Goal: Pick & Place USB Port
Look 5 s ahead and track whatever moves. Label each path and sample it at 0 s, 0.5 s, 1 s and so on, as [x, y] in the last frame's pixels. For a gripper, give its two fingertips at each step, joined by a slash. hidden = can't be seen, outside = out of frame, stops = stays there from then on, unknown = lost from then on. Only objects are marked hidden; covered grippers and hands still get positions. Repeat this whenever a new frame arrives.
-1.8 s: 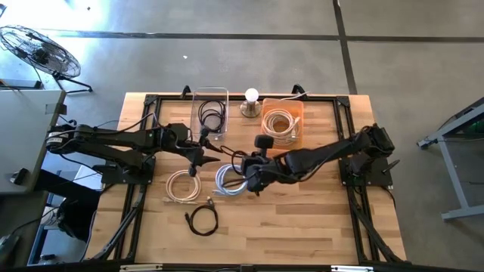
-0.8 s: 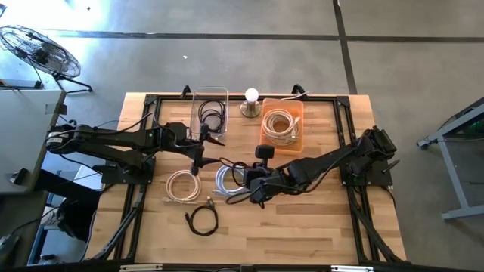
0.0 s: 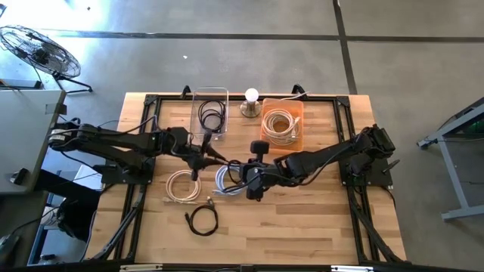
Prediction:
small black coiled cable: [235, 170] [234, 155] [234, 140] [215, 114] [214, 119] stops
robot's left gripper: [226, 159]/[225, 162] [226, 160]/[226, 160] [218, 135]/[218, 135] [199, 113]/[199, 114] [196, 113]/[197, 117] [191, 107]/[194, 117] [195, 136]/[195, 147] [180, 158]/[176, 171] [179, 171]/[175, 182] [184, 175]/[178, 186] [184, 175]/[179, 186]
robot's right gripper: [241, 166]/[241, 166] [241, 171]/[242, 167] [243, 166]/[246, 154] [244, 166]/[247, 155] [245, 168]/[248, 156] [246, 168]/[249, 157] [248, 170]/[251, 159] [248, 170]/[251, 159] [247, 172]/[250, 161] [247, 172]/[250, 161] [238, 176]/[240, 165]

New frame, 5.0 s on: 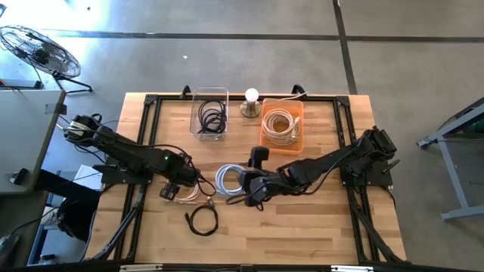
white coiled cable: [183, 187] [183, 187] [183, 187] [183, 187] [183, 187] [183, 187] [182, 185] [181, 184] [190, 175] [198, 172] [202, 191]
robot's left gripper: [184, 175]/[179, 186] [185, 174]/[180, 185] [185, 173]/[180, 184] [185, 172]/[180, 184] [186, 172]/[180, 183] [186, 171]/[181, 182] [189, 164]/[185, 175] [187, 167]/[187, 169] [199, 165]/[198, 165] [206, 155]/[206, 156] [218, 175]/[218, 176]
robot's right gripper: [238, 176]/[240, 165] [231, 183]/[231, 171] [226, 190]/[225, 177] [222, 187]/[221, 174] [221, 189]/[221, 176] [223, 181]/[223, 169] [227, 185]/[227, 173] [229, 185]/[229, 173] [231, 183]/[231, 171] [236, 188]/[235, 178] [232, 197]/[229, 193]

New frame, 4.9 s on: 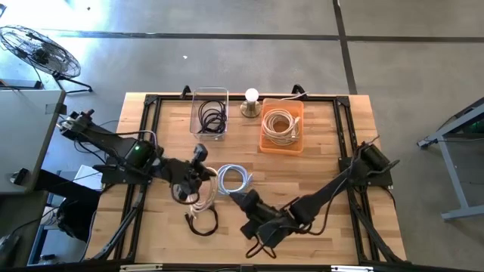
white coiled cable: [201, 190] [207, 194] [215, 188] [225, 170] [236, 152] [253, 140] [271, 129] [280, 127] [282, 128] stops
robot's left gripper: [216, 174]/[216, 175] [224, 178]/[224, 179] [227, 182]/[226, 182] [229, 171]/[227, 174] [219, 151]/[215, 160] [207, 146]/[204, 156] [207, 146]/[204, 156] [207, 146]/[203, 156] [206, 148]/[202, 157] [210, 168]/[202, 177] [215, 168]/[208, 177]
robot's right gripper: [235, 198]/[231, 193] [226, 193]/[223, 189] [222, 195]/[220, 192] [223, 187]/[223, 186] [246, 158]/[246, 158] [264, 130]/[265, 129] [287, 128]/[288, 126] [288, 128]/[289, 127] [288, 124]/[294, 119] [273, 131]/[280, 121] [267, 151]/[272, 139]

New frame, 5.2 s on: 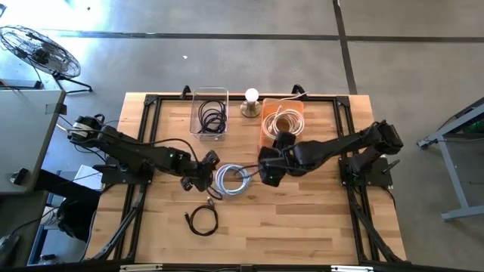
light blue coiled cable: [231, 180] [231, 180] [231, 180] [233, 178] [238, 174] [243, 169] [246, 173] [248, 178] [249, 178] [252, 168] [265, 146]
robot's left gripper: [217, 169]/[209, 175] [219, 173]/[211, 178] [224, 174]/[216, 174] [224, 178]/[215, 177] [223, 175]/[220, 175] [233, 171]/[231, 171] [235, 176]/[233, 177] [237, 182]/[235, 183] [237, 182]/[235, 183] [238, 167]/[234, 170] [223, 153]/[219, 156]
robot's right gripper: [267, 159]/[271, 147] [265, 163]/[269, 151] [263, 172]/[266, 161] [257, 174]/[260, 162] [253, 178]/[255, 166] [254, 181]/[257, 170] [259, 206]/[257, 197] [254, 201]/[251, 195] [251, 189]/[249, 183] [252, 178]/[252, 176] [267, 136]/[268, 134]

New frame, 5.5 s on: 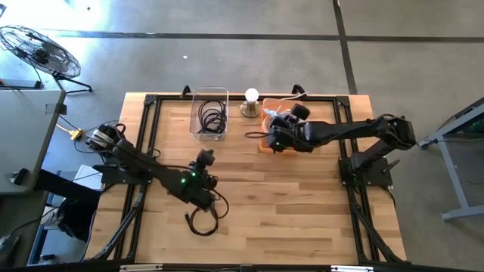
thick black coiled cable: [203, 219] [203, 219] [203, 219] [203, 219] [203, 219] [203, 219] [203, 219] [203, 219] [203, 219] [199, 221] [205, 167]
robot's left gripper: [213, 150]/[209, 156] [211, 152]/[207, 159] [209, 155]/[205, 162] [209, 155]/[205, 162] [206, 154]/[201, 160] [193, 185]/[188, 195] [198, 205]/[195, 216] [201, 204]/[200, 215] [201, 205]/[201, 215] [204, 208]/[203, 209] [209, 161]/[209, 161]
robot's right gripper: [281, 121]/[283, 118] [274, 118]/[276, 116] [275, 127]/[277, 125] [280, 127]/[284, 122] [273, 122]/[281, 111] [268, 134]/[274, 122] [267, 146]/[272, 132] [267, 159]/[271, 145] [269, 166]/[272, 150] [269, 167]/[272, 151] [268, 172]/[271, 156]

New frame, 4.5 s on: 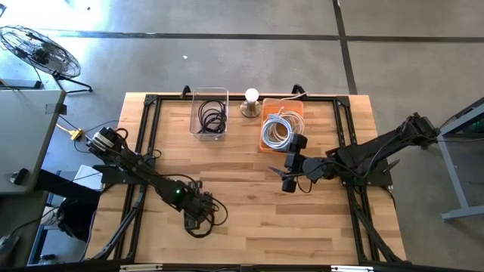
thick black coiled cable: [199, 221] [205, 167] [210, 127] [210, 115] stops
robot's left gripper: [204, 208]/[203, 209] [209, 161]/[209, 161] [221, 106]/[221, 106] [209, 99]/[209, 99] [206, 100]/[207, 103] [203, 96]/[204, 98] [215, 97]/[215, 97] [197, 113]/[197, 113] [161, 116]/[161, 116] [163, 124]/[163, 124] [175, 136]/[175, 136]
robot's right gripper: [269, 167]/[272, 151] [268, 172]/[271, 156] [270, 175]/[272, 159] [273, 173]/[276, 158] [272, 173]/[275, 158] [271, 166]/[276, 151] [269, 171]/[272, 157] [273, 163]/[273, 162] [301, 144]/[301, 144] [318, 149]/[318, 149] [309, 156]/[309, 156]

